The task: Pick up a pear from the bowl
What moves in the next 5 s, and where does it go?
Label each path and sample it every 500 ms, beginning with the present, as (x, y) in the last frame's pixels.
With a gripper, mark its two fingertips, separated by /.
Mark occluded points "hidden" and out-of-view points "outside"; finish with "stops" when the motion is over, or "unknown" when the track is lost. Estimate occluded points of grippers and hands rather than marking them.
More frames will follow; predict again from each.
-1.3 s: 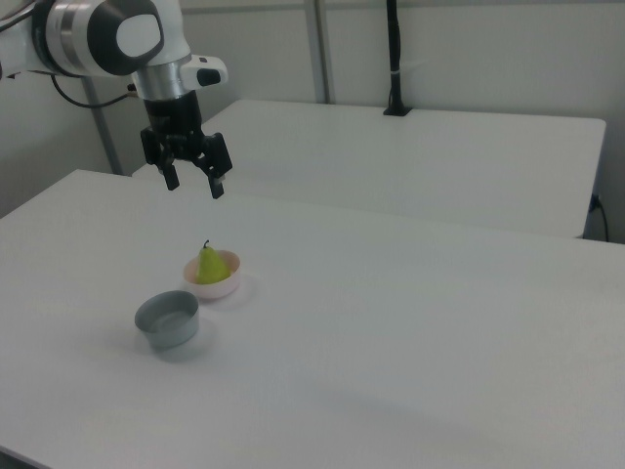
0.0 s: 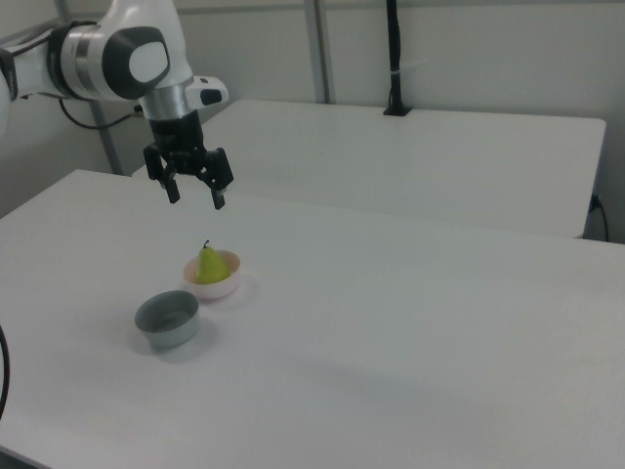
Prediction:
green pear: (212, 268) (212, 268) (212, 268) (212, 268) (211, 263) (209, 247) (215, 234) (270, 239) (286, 254) (298, 270) (310, 285)
gripper: (220, 207)/(178, 202) (221, 232)/(181, 228) (222, 254)/(183, 251) (230, 271)/(197, 270) (228, 275)/(197, 274) (226, 269)/(197, 268) (224, 238)/(195, 237) (286, 246)/(257, 242) (311, 270)/(282, 265) (323, 289)/(293, 284) (326, 271)/(288, 265)

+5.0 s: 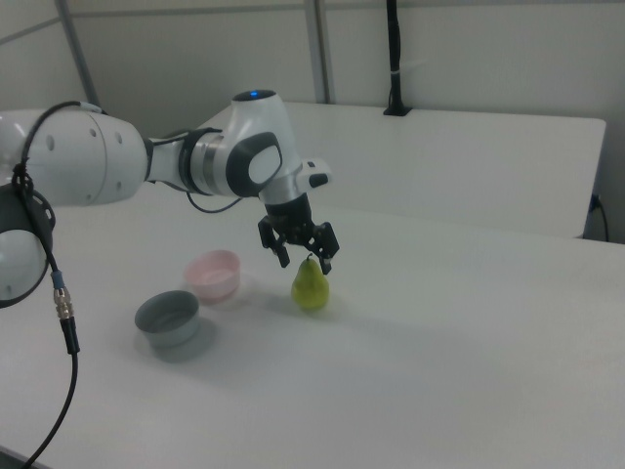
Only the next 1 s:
gripper: (327, 273)/(289, 267) (250, 215)/(214, 210) (212, 190)/(175, 183)

